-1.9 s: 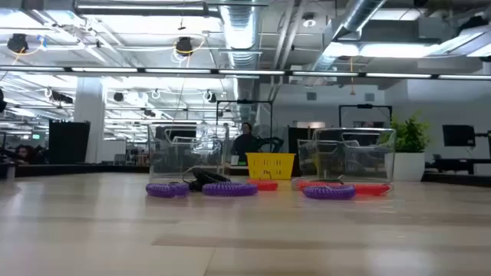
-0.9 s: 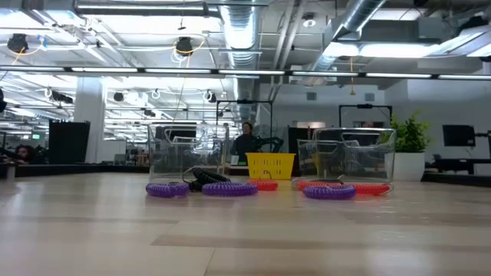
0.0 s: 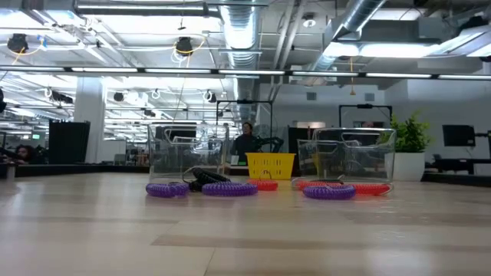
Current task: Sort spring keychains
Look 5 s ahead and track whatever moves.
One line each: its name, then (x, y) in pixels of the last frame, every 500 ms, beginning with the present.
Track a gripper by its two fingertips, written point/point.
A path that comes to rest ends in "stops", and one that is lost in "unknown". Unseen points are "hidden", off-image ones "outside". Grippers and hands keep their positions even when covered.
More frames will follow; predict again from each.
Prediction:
orange spring keychain: (366, 189) (366, 189) (366, 189) (366, 189) (366, 189) (366, 189) (366, 189) (366, 189) (367, 189) (374, 189) (377, 189)
robot's left gripper: outside (146, 7)/(144, 5) (145, 56)/(144, 54) (143, 57)/(141, 55) (142, 74)/(140, 72) (142, 83)/(140, 81) (141, 81)/(139, 79) stops
robot's right gripper: outside outside (330, 26)/(330, 26) (291, 80)/(291, 80) (273, 129)/(273, 129) (354, 159)/(354, 159) (361, 170)/(361, 170) (363, 170)/(358, 170) (373, 209)/(367, 204) (377, 192)/(375, 191) (380, 192)/(377, 191)

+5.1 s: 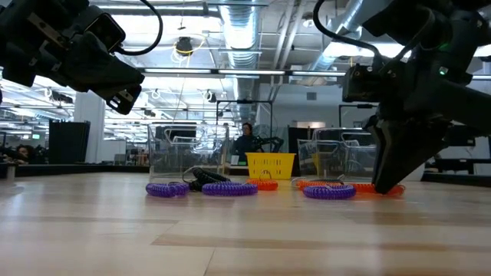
orange spring keychain: (377, 189) (363, 161) (326, 130) (283, 97) (298, 113) (325, 126) (326, 129) (327, 134) (331, 145) (334, 155) (335, 162)
robot's left gripper: (141, 79)/(139, 77) (141, 79)/(139, 77) (143, 73)/(141, 71) (144, 71)/(142, 69) (144, 71)/(142, 69) (147, 73)/(145, 71) (164, 64)/(163, 62) (165, 56)/(164, 55) stops
robot's right gripper: (378, 190)/(376, 189) (368, 162)/(366, 162) (317, 111)/(316, 111) (284, 99)/(283, 98) (297, 115)/(298, 114) (328, 128)/(329, 128) (324, 130)/(325, 130) (322, 130)/(323, 130) (323, 140)/(324, 140) (334, 156)/(335, 156) (331, 159)/(333, 159)

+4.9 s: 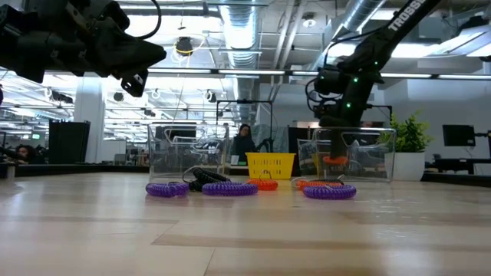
orange spring keychain: (335, 159) (334, 171) (333, 176) stops
orange spring keychain: (318, 186) (318, 186) (318, 186) (318, 186) (318, 186) (319, 186) (320, 186) (321, 186) (318, 186) (315, 186) (302, 172)
robot's right gripper: (332, 159)/(333, 159) (328, 156)/(331, 156) (309, 99)/(312, 101) (298, 59)/(296, 64) (336, 110)/(329, 114) (340, 184)/(332, 184) (343, 201)/(335, 200) (340, 200)/(333, 199) (335, 198)/(335, 198) (333, 196)/(331, 196) (313, 168)/(311, 168)

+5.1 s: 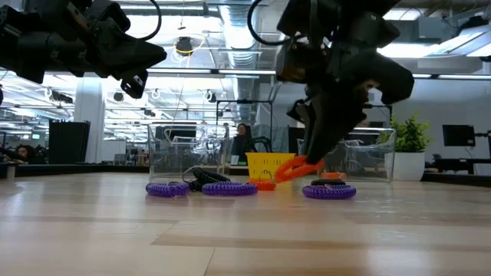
orange spring keychain: (299, 169) (304, 162) (309, 156) (317, 124) (325, 92) (333, 116) (337, 156) (338, 164) (338, 165) (339, 167) (340, 171)
robot's right gripper: (310, 163)/(309, 163) (312, 159)/(309, 159) (320, 146)/(318, 147) (313, 67)/(312, 68) (327, 76)/(327, 76) (333, 113)/(334, 112) (336, 157)/(337, 156) (337, 161)/(338, 160) stops

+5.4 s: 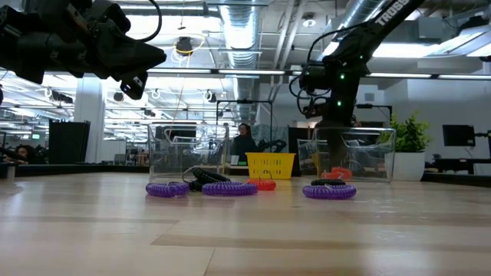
robot's left gripper: (165, 57)/(164, 56) (165, 57)/(164, 56) (165, 57)/(164, 55) (165, 57)/(164, 55) (165, 57)/(164, 55) (165, 58)/(163, 56) (159, 65)/(157, 63) (198, 88)/(198, 86) (239, 126)/(240, 125) (269, 141)/(269, 141) (263, 157)/(263, 157)
robot's right gripper: (331, 156)/(333, 154) (317, 106)/(319, 106) (298, 59)/(295, 62) (300, 47)/(296, 51) (314, 116)/(310, 120) (324, 150)/(321, 154) (309, 142)/(306, 143) (347, 137)/(344, 137) (369, 141)/(365, 141) stops

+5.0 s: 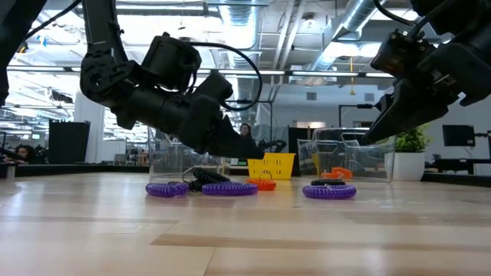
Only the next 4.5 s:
robot's left gripper: (263, 157)/(263, 157) (262, 158)/(262, 157) (261, 159)/(263, 157) (265, 160)/(266, 158) (263, 164)/(265, 163) (261, 166)/(263, 165) (261, 166)/(263, 165) (261, 166)/(263, 165) (265, 163)/(267, 162) (273, 181)/(275, 180)
robot's right gripper: (368, 141)/(365, 142) (368, 141)/(365, 142) (368, 141)/(365, 142) (367, 141)/(364, 142) (364, 136)/(361, 138) (363, 135)/(360, 137) stops

